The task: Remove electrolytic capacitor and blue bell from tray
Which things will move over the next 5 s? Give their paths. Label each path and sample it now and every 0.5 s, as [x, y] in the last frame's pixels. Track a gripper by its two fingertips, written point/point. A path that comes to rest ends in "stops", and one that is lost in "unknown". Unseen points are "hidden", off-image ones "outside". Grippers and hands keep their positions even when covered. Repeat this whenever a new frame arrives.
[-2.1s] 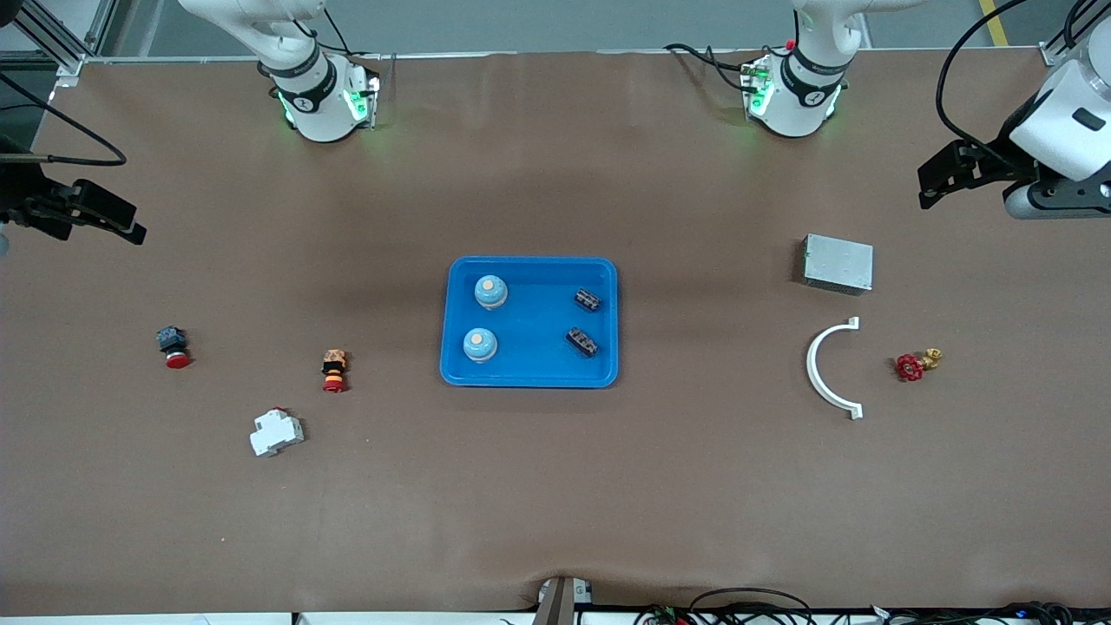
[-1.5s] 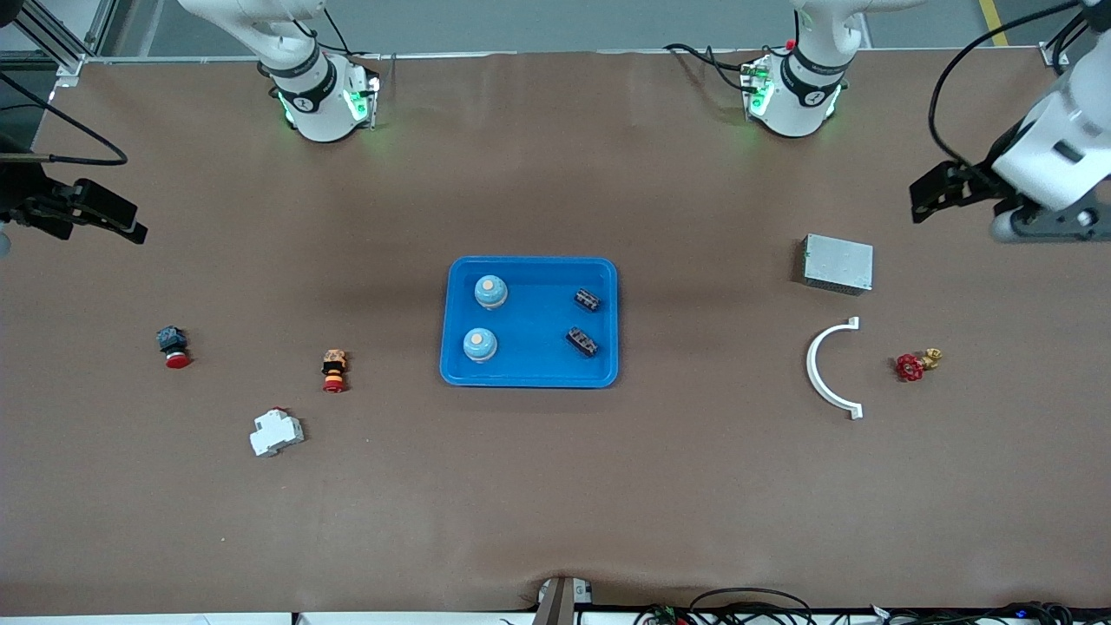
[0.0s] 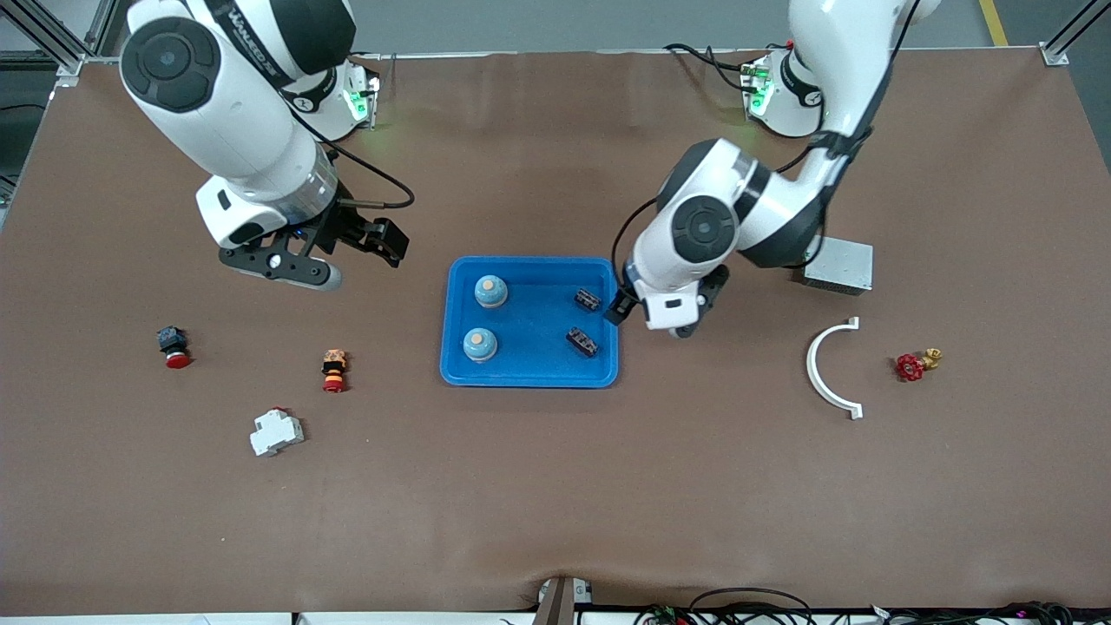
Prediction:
black electrolytic capacitor: [587, 300] [587, 300] hidden hidden hidden hidden hidden hidden hidden hidden [774, 344]
robot's left gripper: [616, 308]/[644, 267] [582, 308]/[606, 272] [571, 307]/[590, 280] [577, 307]/[585, 294] [600, 316]/[608, 302] [698, 325]/[707, 309] [759, 326]/[769, 313] [753, 331]/[762, 318] [757, 339]/[766, 327] [767, 347]/[776, 335] [763, 364]/[784, 336]
robot's right gripper: [335, 247]/[396, 259] [355, 247]/[414, 258] [365, 249]/[424, 257] [399, 251]/[458, 252] [442, 268]/[497, 265] [444, 283]/[493, 282] [447, 283]/[493, 282] [460, 289]/[505, 288] [465, 288]/[508, 286] stops

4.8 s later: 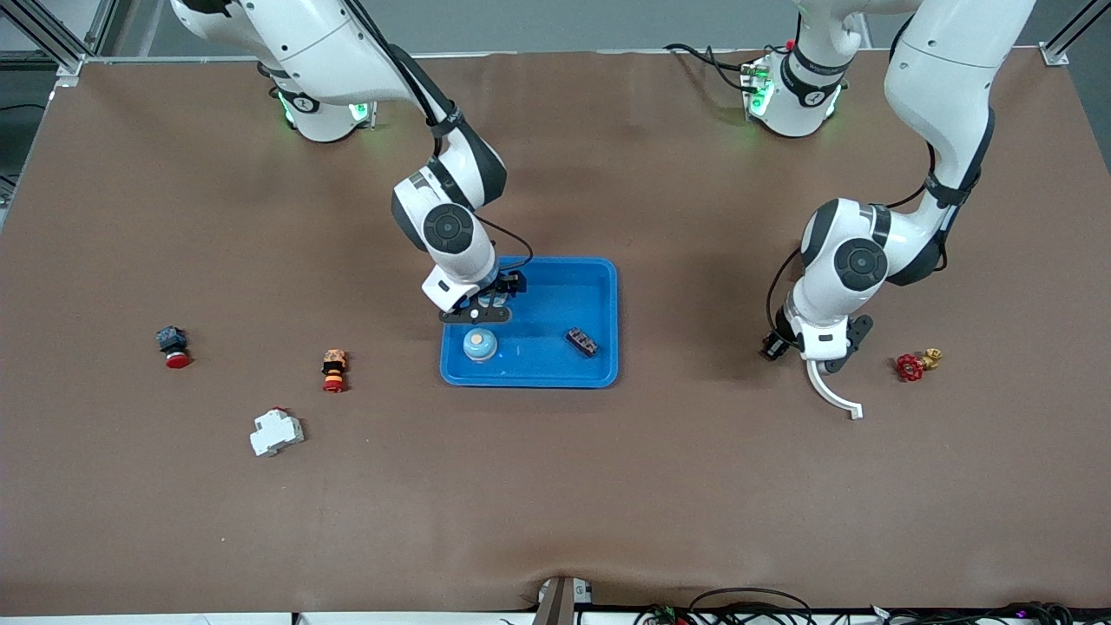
light blue bell: hidden hidden [491, 292] [491, 292] [472, 278] [397, 277] [301, 287] [273, 295] [269, 306] [270, 315] [273, 319]
robot's left gripper: [767, 353]/[780, 336] [759, 368]/[784, 335] [756, 361]/[783, 328] [747, 353]/[778, 319] [692, 352]/[722, 318] [613, 341]/[641, 306] [584, 341]/[613, 308] [565, 348]/[593, 316] [566, 362]/[589, 332] [572, 352]/[580, 340] [586, 354]/[596, 340]
robot's right gripper: [470, 293]/[513, 292] [473, 290]/[516, 287] [473, 289]/[514, 287] [478, 288]/[508, 286] [461, 270]/[494, 267] [371, 278]/[406, 268] [273, 289]/[304, 273] [255, 300]/[285, 283] [250, 311]/[279, 294] [250, 324]/[277, 306] [258, 325]/[284, 307]

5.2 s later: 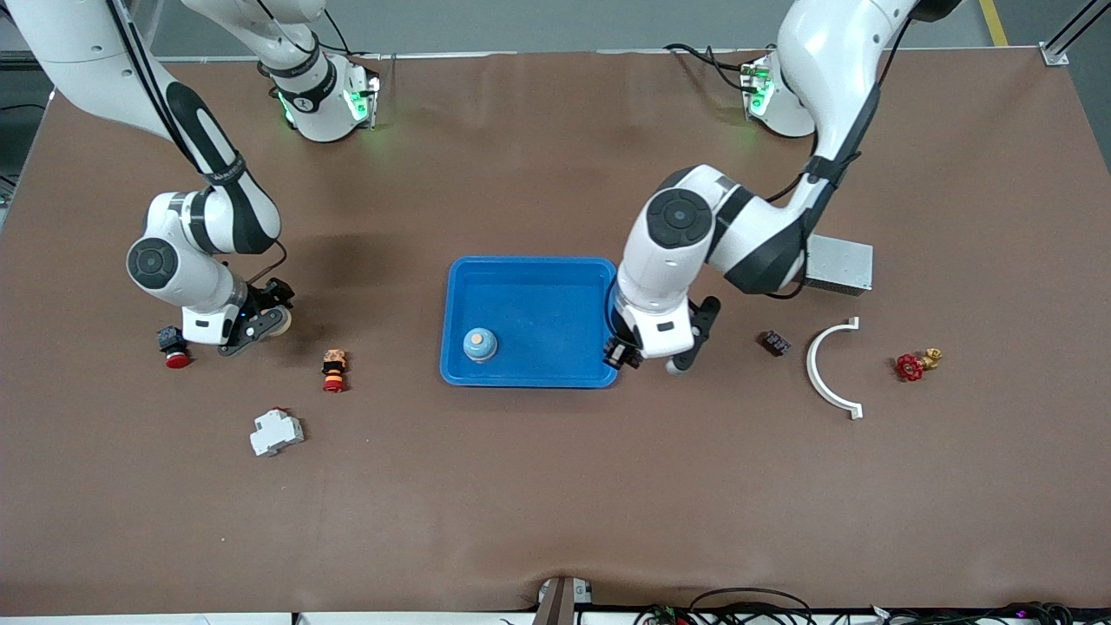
black electrolytic capacitor: [621, 354] [690, 367] [767, 370] [800, 371] [834, 373] [846, 373] [852, 373] stops
robot's left gripper: [615, 362]/[623, 347] [692, 374]/[701, 359] [760, 369]/[770, 355] [794, 370]/[804, 357] [826, 373]/[837, 359] [839, 374]/[848, 361] [853, 375]/[862, 362] [859, 380]/[871, 365] [895, 387]/[931, 355] [955, 369]/[1009, 343] [1021, 325]/[1098, 313]
robot's right gripper: [254, 328]/[286, 306] [268, 309]/[306, 287] [340, 290]/[386, 284] [434, 296]/[482, 299] [443, 339]/[491, 337] [454, 346]/[501, 339] [466, 342]/[511, 335] [461, 341]/[506, 334] stops

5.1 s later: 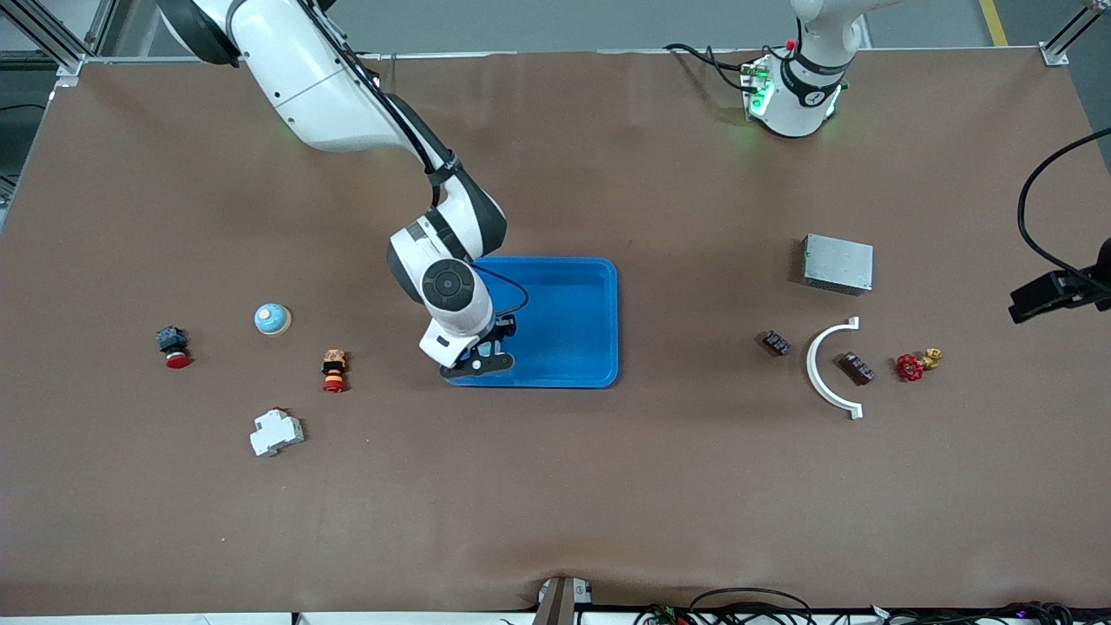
light blue bell: [479, 345] [437, 354] [394, 363] [321, 375] [229, 390] [200, 402] [212, 405] stops
robot's left gripper: [1018, 315]/[1095, 303] [989, 246]/[1067, 238] [989, 205]/[1066, 198] [1008, 197]/[1085, 187] [1038, 180]/outside [1018, 184]/[1095, 177] [1016, 184]/[1093, 176] [1015, 184]/[1092, 176] [979, 192]/[1056, 188] [956, 193]/[1030, 190] [941, 178]/[1015, 177]
robot's right gripper: [469, 341]/[499, 336] [465, 339]/[496, 334] [398, 353]/[431, 342] [293, 387]/[323, 367] [208, 399]/[233, 372] [179, 415]/[200, 386] [197, 417]/[216, 390] [203, 417]/[222, 389] [201, 413]/[230, 374] [210, 373]/[249, 348] [176, 356]/[227, 347]

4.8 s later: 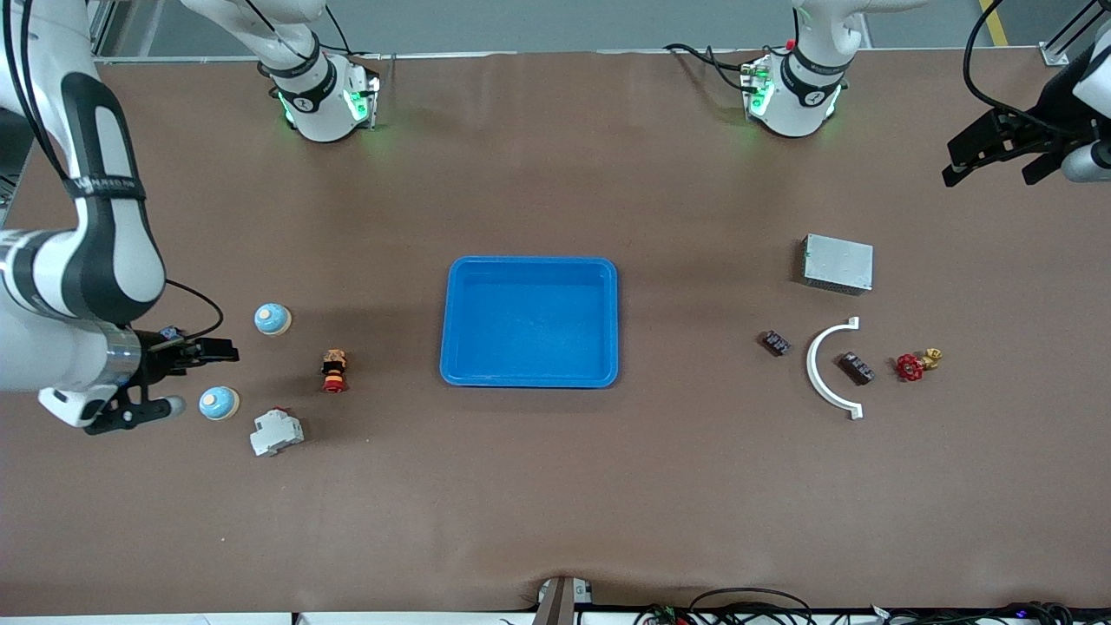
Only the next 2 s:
robot's right gripper: [188, 369]/[237, 355] [157, 316]/[213, 314] [87, 259]/[152, 262] [95, 243]/[158, 252] [96, 246]/[162, 248]

